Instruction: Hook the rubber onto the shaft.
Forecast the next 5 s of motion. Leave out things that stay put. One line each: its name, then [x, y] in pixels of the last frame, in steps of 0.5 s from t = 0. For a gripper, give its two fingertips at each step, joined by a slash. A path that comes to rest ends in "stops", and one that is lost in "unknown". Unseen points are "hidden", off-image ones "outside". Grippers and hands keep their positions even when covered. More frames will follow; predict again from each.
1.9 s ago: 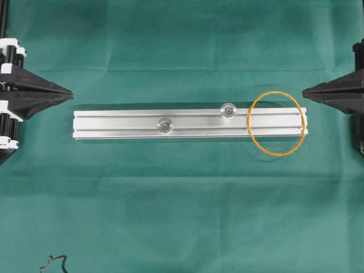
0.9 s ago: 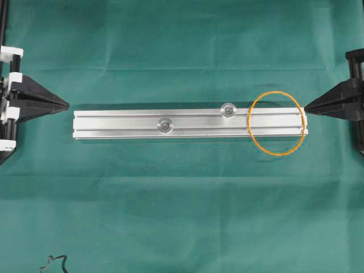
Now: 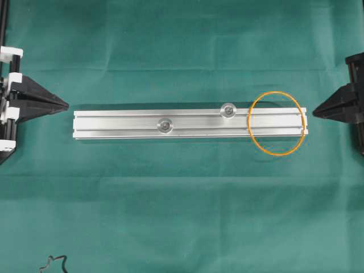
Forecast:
robot's right gripper: [314, 117]/[314, 116] [331, 120]/[331, 119] [331, 118]/[331, 117] [333, 131]/[332, 105] [336, 139]/[334, 98] [336, 139]/[334, 98] [329, 139]/[327, 98] [306, 141]/[305, 101] [300, 144]/[299, 104] [297, 148]/[294, 108] [287, 162]/[283, 124]

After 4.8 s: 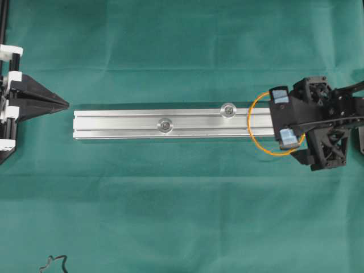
orange rubber ring: [276, 123] [276, 123] [276, 123] [276, 123] [276, 123] [275, 123] [274, 123] [274, 124] [271, 126] [269, 123] [270, 117]
robot's right gripper: [290, 157]/[286, 118] [285, 169]/[280, 131] [281, 171]/[277, 135] [279, 175]/[274, 139] [280, 175]/[275, 139] [278, 160]/[277, 154] [278, 158]/[278, 156] [279, 158]/[279, 155] [281, 155]/[281, 153] [285, 149]/[284, 146] [288, 144]/[287, 141]

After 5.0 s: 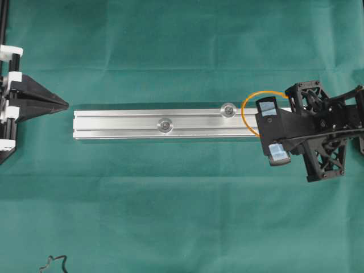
orange rubber ring: [270, 117] [264, 115] [245, 115] [230, 115] [228, 116] [228, 119] [229, 119] [229, 120] [229, 124] [229, 128] [231, 132]
robot's right gripper: [288, 144]/[287, 141] [286, 144]/[285, 141] [259, 141]/[259, 138] [243, 141]/[243, 138] [241, 141]/[241, 138] [238, 144]/[238, 142] [238, 144]/[238, 142] [239, 144]/[238, 142] [239, 147]/[239, 144] [239, 152]/[238, 149] [240, 159]/[239, 157]

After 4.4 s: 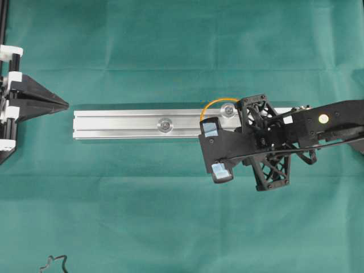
orange rubber ring: [229, 127] [230, 131] [232, 134] [231, 137] [228, 137] [225, 138] [221, 139] [222, 139] [223, 139] [213, 135] [207, 132]
robot's right gripper: [239, 151]/[239, 149] [239, 158]/[239, 155] [241, 164]/[240, 162] [242, 168]/[241, 165] [241, 168]/[241, 166] [228, 172]/[228, 170] [211, 177]/[212, 174] [213, 176]/[215, 174] [213, 175]/[215, 173] [193, 169]/[195, 168] [178, 158]/[180, 157]

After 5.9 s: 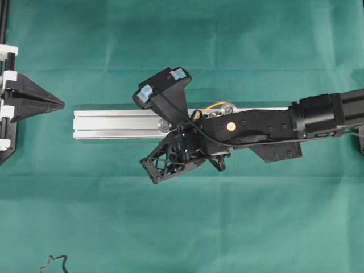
orange rubber ring: [200, 126] [198, 123] [196, 121] [194, 119] [193, 118] stops
robot's right gripper: [169, 155]/[172, 154] [173, 151]/[175, 151] [167, 144]/[169, 144] [157, 141]/[159, 141] [151, 139]/[154, 139] [150, 137]/[152, 136] [148, 138]/[151, 137] [148, 134]/[151, 134] stops

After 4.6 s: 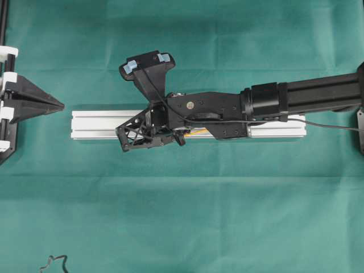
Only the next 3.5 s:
robot's right gripper: [145, 133]/[148, 133] [146, 134]/[149, 133] [151, 140]/[154, 139] [164, 141]/[167, 140] [176, 140]/[178, 139] [177, 140]/[180, 140] [172, 142]/[185, 138] [163, 145]/[193, 135]

